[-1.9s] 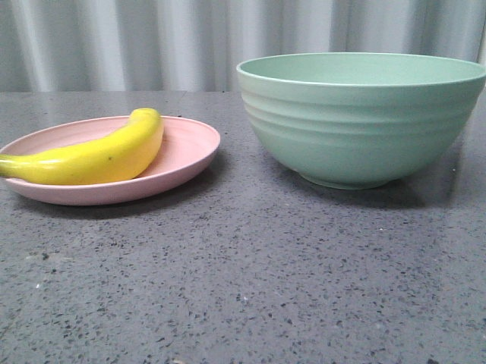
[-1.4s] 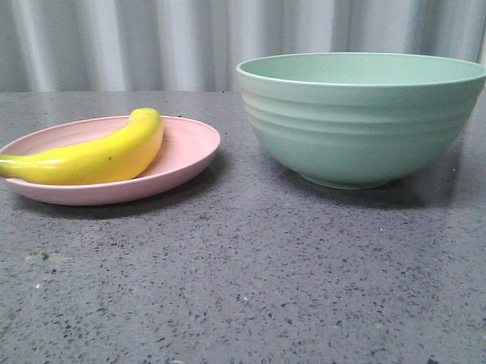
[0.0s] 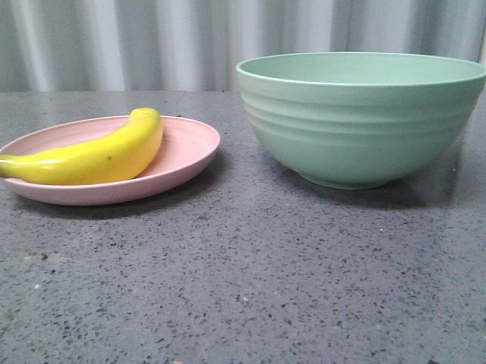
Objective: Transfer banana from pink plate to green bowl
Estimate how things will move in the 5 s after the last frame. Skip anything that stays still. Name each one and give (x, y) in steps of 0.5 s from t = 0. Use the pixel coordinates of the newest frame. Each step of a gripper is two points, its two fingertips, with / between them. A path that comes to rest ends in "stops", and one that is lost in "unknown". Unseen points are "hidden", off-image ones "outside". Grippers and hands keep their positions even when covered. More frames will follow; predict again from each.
yellow banana: (97, 155) (97, 155) (97, 155) (97, 155) (97, 155) (97, 155) (97, 155) (97, 155) (96, 155) (99, 130) (131, 99)
left black gripper: outside outside outside outside outside outside outside (130, 136)/(74, 129) (132, 159)/(87, 144) (143, 146)/(104, 128) (187, 112)/(147, 97)

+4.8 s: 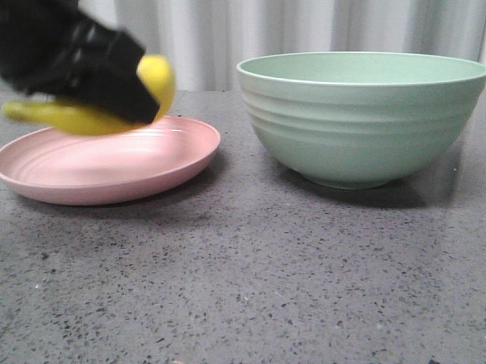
yellow banana: (102, 105) (175, 91) (248, 76) (259, 76) (241, 25) (307, 22) (333, 44) (343, 69) (349, 83) stops
left black gripper: (153, 118)/(114, 102) (238, 104)/(196, 89) (323, 91)/(278, 77) (338, 91)/(293, 77) outside outside outside outside outside outside outside
right black gripper: outside outside (369, 58)/(351, 39) (364, 47)/(342, 31) outside outside outside outside outside outside outside

